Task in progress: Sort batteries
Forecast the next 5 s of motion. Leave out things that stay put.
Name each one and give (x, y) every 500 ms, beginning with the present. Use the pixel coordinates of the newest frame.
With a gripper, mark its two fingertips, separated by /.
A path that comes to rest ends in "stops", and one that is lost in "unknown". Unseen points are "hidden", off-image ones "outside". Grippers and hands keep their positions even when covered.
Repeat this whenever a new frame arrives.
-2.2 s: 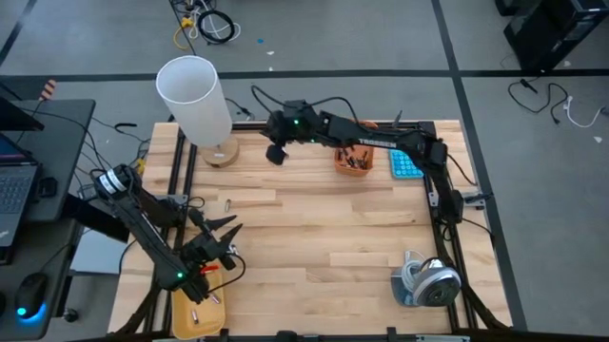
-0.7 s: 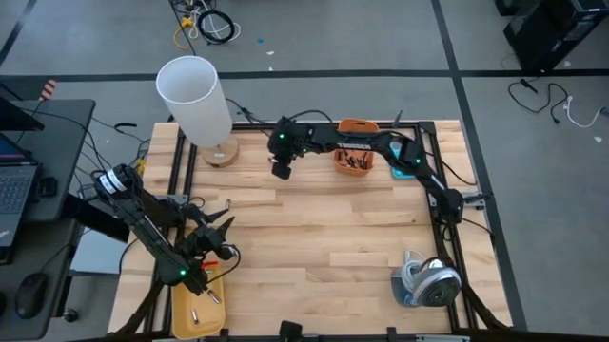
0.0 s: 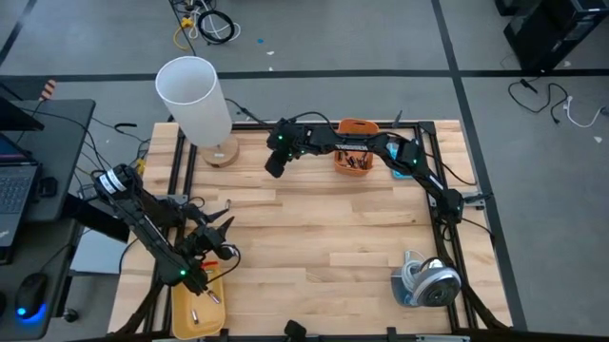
robot's left gripper: (228, 209)/(233, 216) (228, 209)/(234, 216) (230, 208)/(235, 215) (237, 201)/(238, 201) (241, 197)/(241, 197) (257, 210)/(257, 210) (244, 206)/(244, 206) (215, 215)/(215, 215) (207, 212)/(207, 212) (213, 207)/(213, 207) (209, 214)/(210, 215)
robot's right gripper: (270, 160)/(272, 156) (270, 158)/(273, 155) (267, 152)/(269, 149) (292, 139)/(292, 139) (290, 136)/(290, 136) (296, 115)/(296, 115) (311, 119)/(311, 119) (311, 129)/(311, 129) (306, 132)/(306, 132) stops

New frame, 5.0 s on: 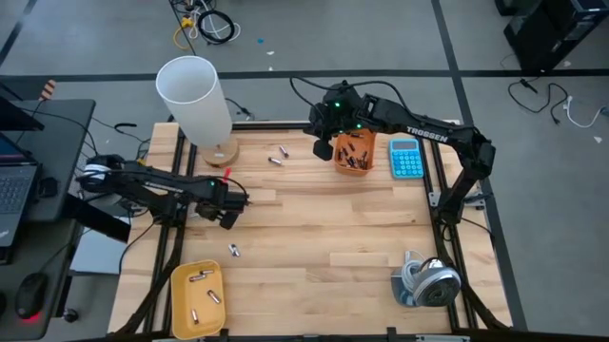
robot's left gripper: (209, 214)/(210, 215) (204, 224)/(205, 224) (194, 210)/(197, 212) (201, 211)/(208, 214) (198, 211)/(206, 215) (198, 210)/(206, 215) (198, 210)/(206, 214) (194, 212)/(201, 217) (196, 212)/(202, 217) (201, 213)/(205, 218) (204, 214)/(207, 218)

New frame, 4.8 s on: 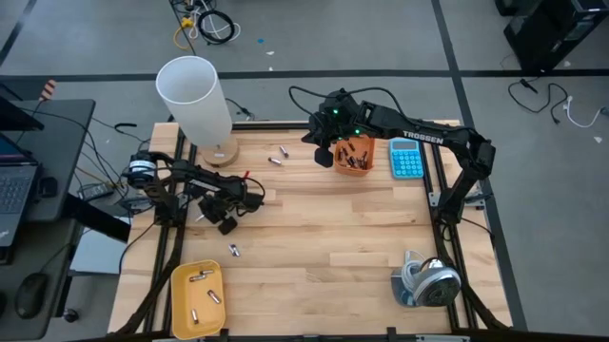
silver battery: hidden hidden hidden (260, 191) (277, 185) (297, 178) (313, 172) (330, 166) stops
silver battery: (200, 218) (199, 217) (230, 242) (241, 246) (242, 246) hidden hidden (242, 246) stops
robot's left gripper: (206, 214)/(209, 218) (205, 213)/(205, 214) (219, 213)/(219, 213) (229, 207)/(229, 207) (237, 194)/(237, 194) (239, 201)/(239, 201) (231, 217)/(231, 217) (232, 216)/(232, 216) (233, 205)/(233, 205) stops
robot's right gripper: (302, 142)/(302, 142) (304, 144)/(304, 144) (307, 155)/(307, 155) (306, 152)/(306, 152) (296, 157)/(296, 157) (293, 172)/(293, 172) (302, 176)/(303, 170) (295, 161)/(298, 155) (273, 160)/(276, 153) (272, 165)/(276, 159) (269, 159)/(273, 153)

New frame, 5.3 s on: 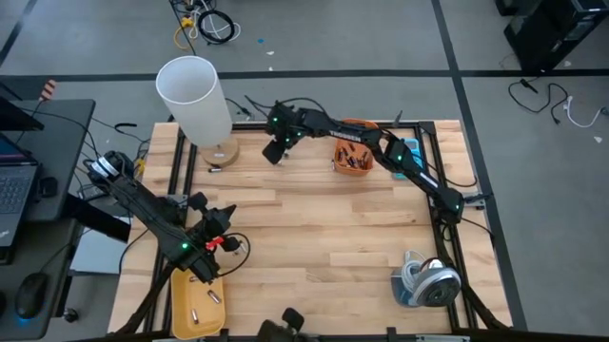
robot's left gripper: (235, 205)/(235, 205) (235, 206)/(235, 206) (250, 217)/(250, 217) (264, 202)/(264, 202) (280, 172)/(280, 172) (280, 157)/(280, 157) (277, 157)/(277, 157) (277, 159)/(277, 159) (260, 168)/(260, 168) (256, 164)/(256, 164) (235, 162)/(235, 162)
robot's right gripper: (269, 153)/(272, 149) (272, 151)/(272, 151) (286, 162)/(286, 162) (314, 151)/(314, 151) (327, 151)/(327, 151) (324, 151)/(324, 151) (323, 150)/(323, 150) (322, 150)/(322, 150) (316, 152)/(316, 152) (291, 152)/(291, 152) (276, 159)/(276, 159)

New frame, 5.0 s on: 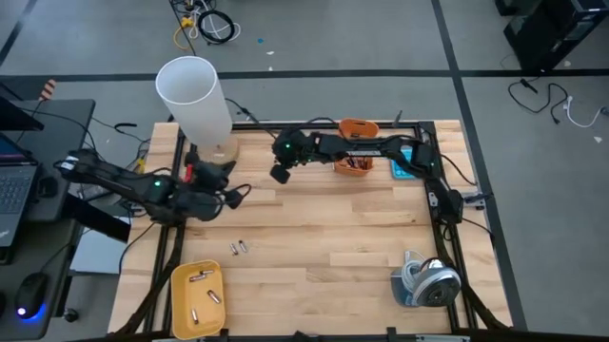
robot's left gripper: (235, 162)/(235, 162) (226, 161)/(226, 161) (228, 164)/(228, 164) (228, 166)/(228, 166) (229, 168)/(229, 168) (230, 170)/(230, 170) (238, 184)/(238, 184) (268, 189)/(268, 189) (291, 176)/(291, 176) (291, 170)/(291, 170) (287, 165)/(287, 165)
robot's right gripper: (276, 159)/(276, 159) (274, 159)/(277, 156) (280, 159)/(285, 155) (283, 163)/(288, 159) (283, 168)/(288, 164) (282, 165)/(287, 162) (270, 156)/(272, 153) (283, 127)/(283, 127) (304, 132)/(304, 132) (311, 127)/(311, 127) (313, 126)/(313, 126)

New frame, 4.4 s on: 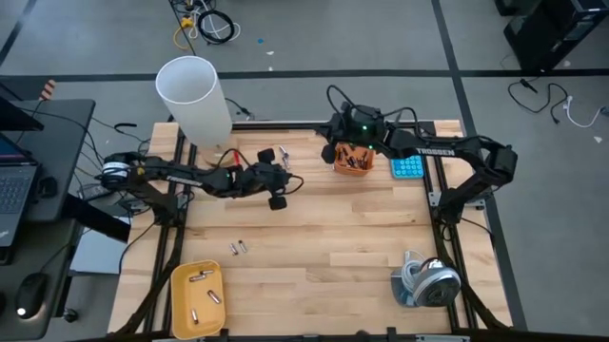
silver battery: (285, 162) hidden hidden hidden hidden hidden hidden hidden hidden (285, 177) (281, 189)
robot's left gripper: (292, 174)/(292, 174) (288, 162)/(288, 162) (292, 160)/(293, 160) (282, 159)/(289, 160) (282, 163)/(290, 163) (280, 165)/(288, 166) (281, 168)/(283, 169) (284, 168)/(286, 169) (285, 159)/(286, 161) (282, 195)/(282, 197) (274, 209)/(274, 211)
robot's right gripper: (311, 128)/(311, 128) (313, 126)/(313, 126) (313, 128)/(314, 128) (312, 134)/(312, 134) (311, 139)/(311, 139) (311, 140)/(311, 140) (311, 140)/(311, 140) (317, 132)/(317, 132) (314, 136)/(314, 136) (301, 179)/(301, 179) (285, 206)/(285, 204)

